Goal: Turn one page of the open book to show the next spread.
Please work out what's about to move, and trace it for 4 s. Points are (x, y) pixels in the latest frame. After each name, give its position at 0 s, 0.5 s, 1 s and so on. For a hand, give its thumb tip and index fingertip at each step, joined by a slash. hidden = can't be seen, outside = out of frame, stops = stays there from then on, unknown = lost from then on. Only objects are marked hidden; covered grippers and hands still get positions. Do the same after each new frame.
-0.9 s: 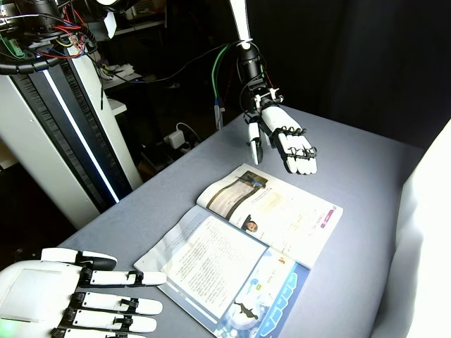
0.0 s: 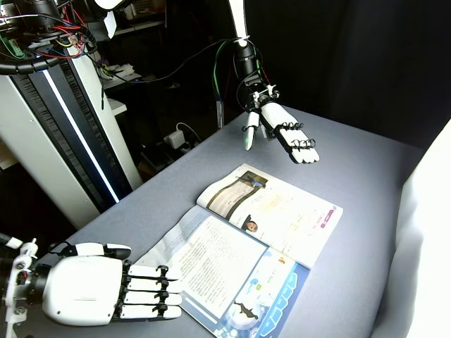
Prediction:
printed book page: (225, 275) (228, 273) (244, 254) (255, 237) (266, 221) (271, 212) stops
left white robot hand: (130, 251)/(180, 274) (137, 251)/(187, 270) (161, 233)/(211, 247) (178, 190)/(219, 191) (195, 147)/(227, 134) (195, 119)/(224, 97) (172, 133)/(209, 117) (152, 178)/(200, 180) (136, 215)/(192, 230)
right white robot hand: (247, 149)/(299, 162) (249, 148)/(301, 159) (250, 146)/(300, 157) (254, 148)/(300, 158) (258, 150)/(300, 158) (262, 147)/(300, 156) (258, 144)/(298, 154) (245, 147)/(293, 157) (234, 149)/(288, 160)

